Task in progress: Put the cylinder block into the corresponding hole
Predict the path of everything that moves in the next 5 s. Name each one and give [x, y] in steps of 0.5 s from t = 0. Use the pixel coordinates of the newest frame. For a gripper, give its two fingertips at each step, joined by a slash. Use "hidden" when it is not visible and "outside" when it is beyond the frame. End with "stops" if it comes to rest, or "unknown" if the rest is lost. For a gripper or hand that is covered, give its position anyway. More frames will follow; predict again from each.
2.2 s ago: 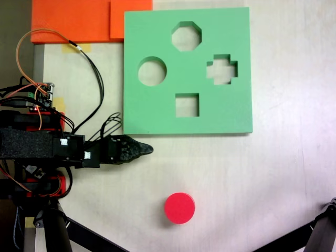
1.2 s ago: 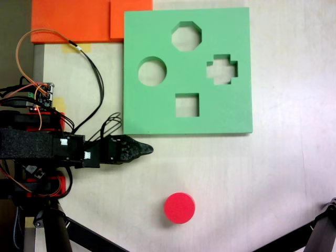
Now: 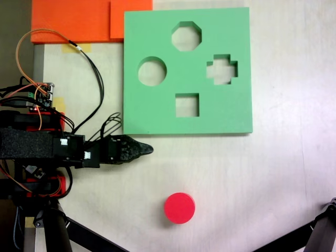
red cylinder block: [180, 208] [180, 208] [180, 208] [180, 208] [180, 208] [181, 208] [182, 208] [183, 208] [190, 204] [190, 204] [195, 203]
gripper: [150, 153]/[129, 153] [150, 153]/[130, 153] [159, 157]/[145, 151] [152, 180]/[154, 157] [144, 198]/[148, 161] [162, 212]/[164, 174] [178, 221]/[183, 182] [189, 224]/[194, 186] [196, 218]/[200, 188] [196, 225]/[202, 191] [204, 220]/[209, 196]

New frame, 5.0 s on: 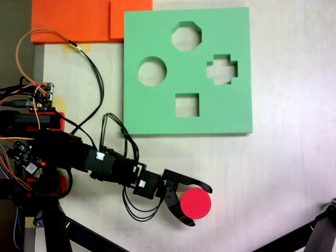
red cylinder block: [195, 203] [190, 197] [162, 159] [143, 98] [142, 72] [145, 69] [149, 66] [151, 65] stops
gripper: [204, 220]/[209, 196] [199, 216]/[203, 192] [167, 172]/[174, 148] [157, 96]/[146, 84] [159, 63]/[141, 61] [163, 51]/[145, 51] [165, 53]/[147, 54] [168, 53]/[149, 54] [168, 67]/[143, 68] [156, 91]/[138, 87] [180, 128]/[167, 127]

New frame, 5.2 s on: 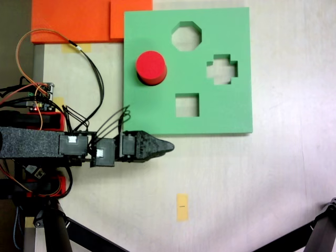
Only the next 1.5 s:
gripper: [177, 150]/[162, 149] [152, 155]/[133, 155] [150, 155]/[130, 154] [150, 155]/[130, 154]

